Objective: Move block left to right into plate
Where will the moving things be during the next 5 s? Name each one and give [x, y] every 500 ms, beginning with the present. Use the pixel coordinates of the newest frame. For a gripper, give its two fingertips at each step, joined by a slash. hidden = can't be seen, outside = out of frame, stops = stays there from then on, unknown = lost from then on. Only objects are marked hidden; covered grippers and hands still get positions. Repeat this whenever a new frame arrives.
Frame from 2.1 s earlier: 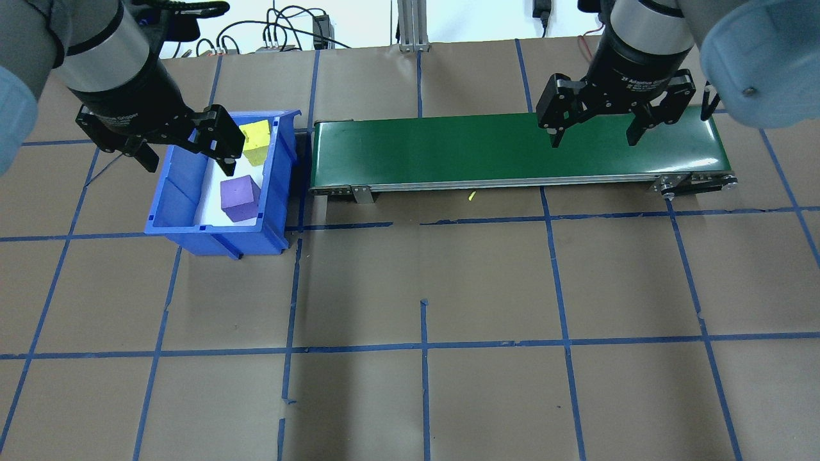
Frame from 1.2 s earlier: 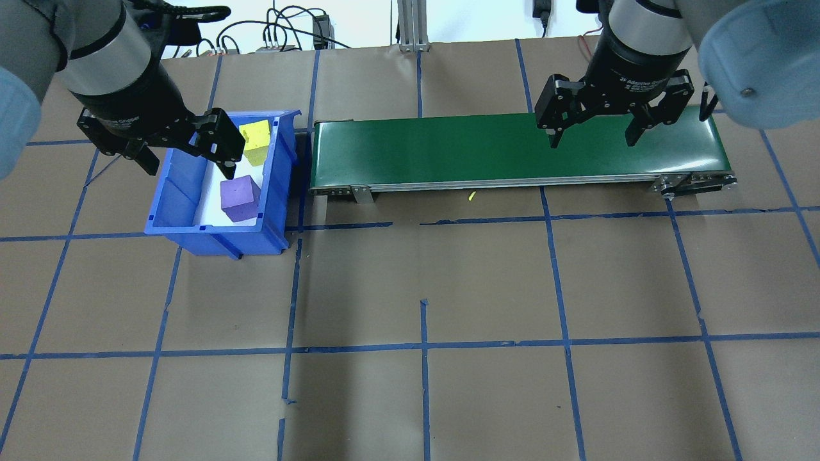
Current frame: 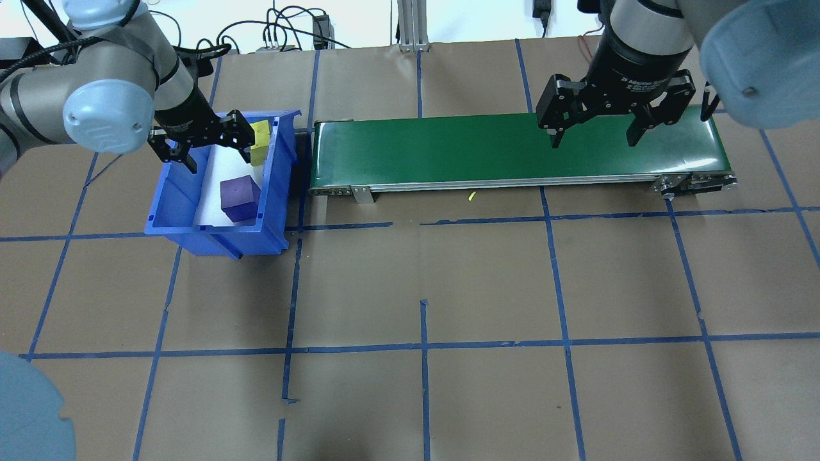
purple block: [240, 199] [240, 199] [240, 199] [239, 198] [233, 189] [220, 149] [266, 129] [312, 132] [341, 141] [360, 145] [377, 143]
robot's left gripper: [196, 168]/[246, 159] [203, 186]/[250, 175] [207, 195]/[252, 183] [231, 204]/[246, 199] [229, 194]/[240, 190] [212, 152]/[224, 149] [261, 130]/[275, 128] [317, 133]/[336, 132] [320, 140]/[366, 138] [315, 134]/[362, 132] [255, 117]/[304, 110]
robot's right gripper: [556, 142]/[627, 140] [556, 142]/[627, 141] [556, 142]/[627, 141] [555, 142]/[626, 141] [555, 143]/[626, 141] [553, 143]/[624, 141] [555, 143]/[626, 141] [557, 142]/[628, 141] [555, 144]/[624, 143] [541, 129]/[605, 130] [545, 146]/[605, 144]

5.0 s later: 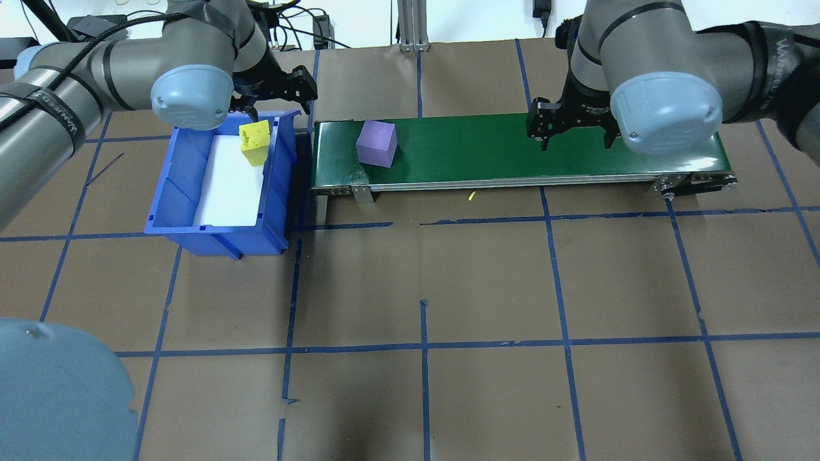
purple block: [377, 143] [392, 142] [410, 142] [427, 141] [443, 141] [460, 140] [477, 139] [493, 138] [512, 137] [529, 137] [546, 136]
yellow block: [255, 142] [255, 142] [255, 142] [255, 142] [251, 144] [247, 146] [241, 138] [229, 124] [292, 132] [338, 144] [351, 150]
robot's left gripper: [258, 117]/[306, 110] [222, 122]/[268, 111] [232, 132]/[273, 117] [230, 139]/[269, 123] [234, 151]/[265, 137] [244, 149]/[257, 143] [236, 138]/[249, 132] [220, 123]/[233, 118] [287, 131]/[301, 128] [335, 143]/[349, 143] [330, 148]/[373, 146]
robot's right gripper: [544, 146]/[603, 144] [561, 141]/[621, 137] [573, 130]/[634, 129] [570, 97]/[628, 96] [542, 117]/[595, 121] [543, 101]/[589, 109] [585, 108]/[624, 119] [585, 115]/[624, 126] stops

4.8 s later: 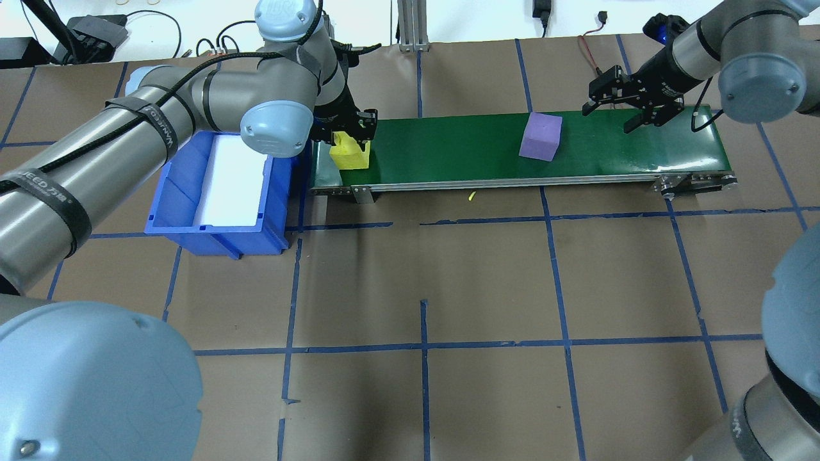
purple block: [541, 136] [558, 136] [574, 135] [592, 134] [607, 135] [637, 134] [739, 152] hidden hidden hidden hidden
yellow block: [350, 150] [355, 149] [372, 147] [388, 146] [405, 145] [422, 144] [440, 143] [457, 142] [474, 142] [490, 141] [507, 141]
robot's left gripper: [336, 147]/[365, 146] [330, 147]/[375, 145] [325, 135]/[371, 134] [279, 124]/[332, 122] [195, 137]/[260, 132] [171, 143]/[243, 140] [175, 147]/[247, 143] stops
robot's right gripper: [585, 112]/[624, 129] [582, 111]/[620, 129] [581, 108]/[620, 127] [581, 115]/[618, 132] [593, 133]/[610, 139] [619, 134]/[637, 138] [718, 145]/[738, 146] outside outside outside outside

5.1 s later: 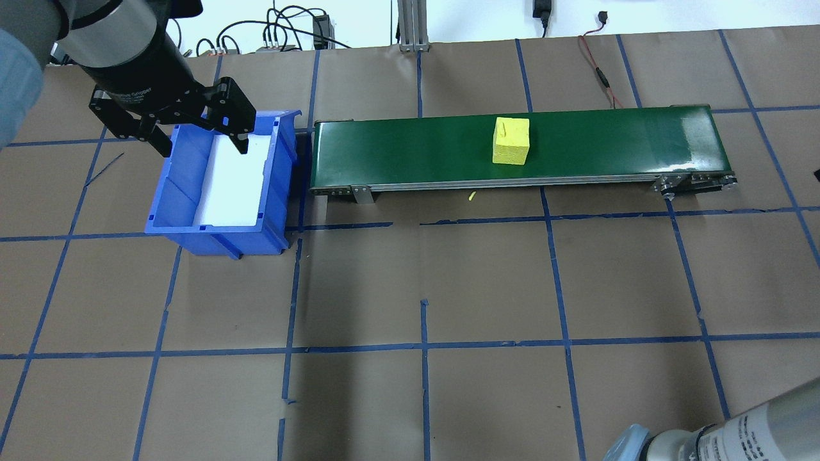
yellow block: [511, 141] [529, 140] [546, 139] [563, 138] [580, 139] [641, 140] [738, 141] hidden hidden hidden hidden
robot's right gripper: outside [681, 125]/[724, 123] [578, 111]/[621, 117] [555, 117]/[597, 124] [556, 129]/[593, 132] [585, 139]/[605, 139] [711, 139]/[731, 135] outside outside outside outside

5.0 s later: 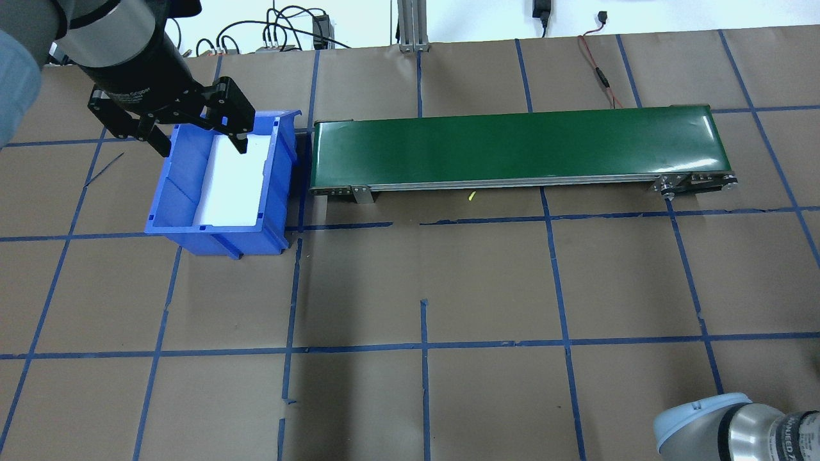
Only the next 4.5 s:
robot's right gripper: outside outside outside outside [812, 165]/outside [690, 187]/[698, 143] [571, 189]/[593, 148] [539, 154]/[584, 124] [537, 112]/[599, 103] [563, 113]/[635, 110]

